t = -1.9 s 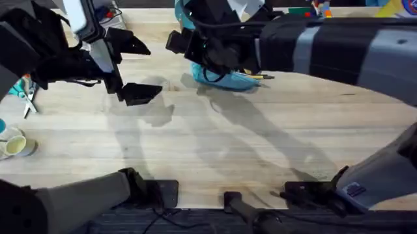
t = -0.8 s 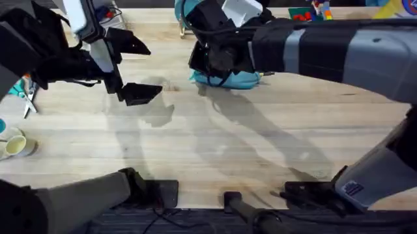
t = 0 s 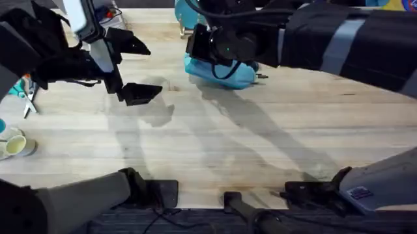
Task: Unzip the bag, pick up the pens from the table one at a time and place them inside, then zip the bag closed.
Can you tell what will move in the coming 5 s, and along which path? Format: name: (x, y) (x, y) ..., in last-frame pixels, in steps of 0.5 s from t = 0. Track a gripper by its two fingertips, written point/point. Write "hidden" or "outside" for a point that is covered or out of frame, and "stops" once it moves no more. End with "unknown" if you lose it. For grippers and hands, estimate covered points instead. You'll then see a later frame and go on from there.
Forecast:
robot's left gripper: (151, 54)/(162, 85) (151, 54)/(162, 85) (151, 54)/(162, 85) (152, 52)/(163, 83) (154, 50)/(165, 81) (169, 46)/(177, 74) (186, 43)/(192, 72) (186, 45)/(193, 72) (187, 45)/(193, 73) (187, 49)/(193, 75) (196, 54)/(200, 75)

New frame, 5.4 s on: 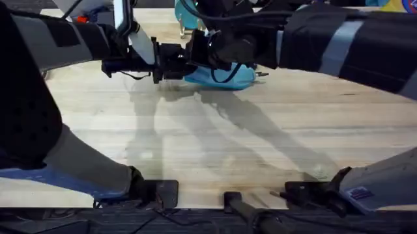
robot's left gripper: (197, 64)/(197, 64) (197, 64)/(197, 64) (198, 62)/(198, 62) (201, 60)/(201, 60) (201, 59)/(201, 59) (197, 65)/(197, 65) (195, 67)/(195, 67) (195, 67)/(195, 67) (195, 67)/(195, 67) (195, 54)/(200, 80) (191, 58)/(196, 82)
robot's right gripper: (195, 58)/(195, 58) (195, 58)/(195, 58) (198, 54)/(198, 54) (203, 49)/(203, 49) (204, 48)/(204, 48) (232, 8)/(232, 8) outside outside (223, 0)/(252, 24) (222, 2)/(251, 26) (222, 4)/(251, 24)

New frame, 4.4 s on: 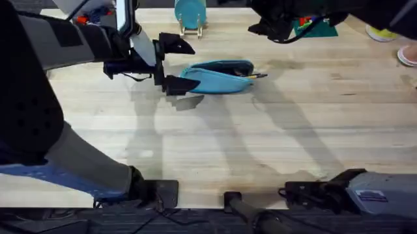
robot's left gripper: (195, 54)/(200, 80) (193, 57)/(198, 82) (172, 54)/(181, 78) (141, 53)/(157, 77) (128, 53)/(146, 77) (128, 55)/(145, 82) stops
robot's right gripper: (222, 2)/(251, 26) (222, 4)/(251, 25) (221, 5)/(251, 24) (196, 21)/(230, 33) (171, 36)/(207, 52) (163, 50)/(199, 73) (162, 57)/(199, 76) (164, 68)/(200, 82) (158, 70)/(191, 83) (161, 60)/(191, 75) (164, 58)/(190, 72)

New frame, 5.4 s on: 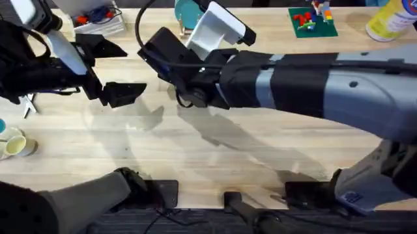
robot's right gripper: (166, 60)/(189, 72) (168, 66)/(187, 76) (171, 68)/(185, 75) (182, 73)/(182, 73) (182, 73)/(182, 73) (180, 53)/(180, 53) (180, 53)/(180, 53) (167, 57)/(201, 47) (171, 39)/(207, 9) (174, 56)/(208, 22) (168, 57)/(198, 22)

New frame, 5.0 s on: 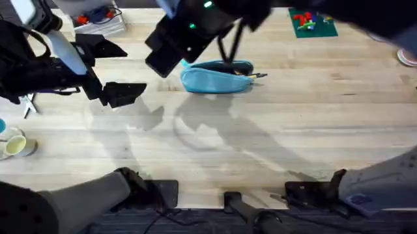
robot's left gripper: (128, 55)/(145, 82) (128, 55)/(145, 82) (128, 55)/(145, 82) (128, 55)/(145, 82) (128, 55)/(145, 82) (128, 55)/(145, 82) (128, 55)/(145, 82) (127, 55)/(145, 82) (129, 51)/(147, 78) (154, 55)/(165, 81) (175, 59)/(181, 84)
robot's right gripper: (168, 57)/(198, 22) (164, 65)/(189, 36) (168, 72)/(190, 48) (172, 70)/(196, 51) (174, 69)/(194, 55) (184, 62)/(184, 62) (184, 60)/(184, 60) (187, 52)/(187, 52) stops

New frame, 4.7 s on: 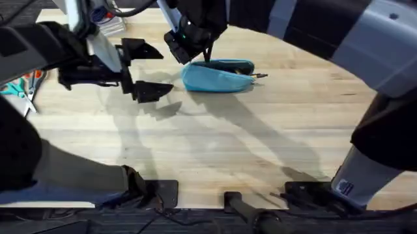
robot's left gripper: (163, 58)/(172, 83) (184, 57)/(190, 82) (190, 61)/(194, 74) (192, 68)/(192, 68) stops
robot's right gripper: (187, 53)/(187, 53) (187, 53)/(187, 53) (187, 53)/(187, 53) (187, 54)/(187, 54) (202, 52)/(202, 52) (227, 44)/(227, 44) (264, 39)/(264, 39) (271, 37)/(271, 37) (266, 19)/(299, 14) (264, 14)/(302, 11) (261, 20)/(298, 20)

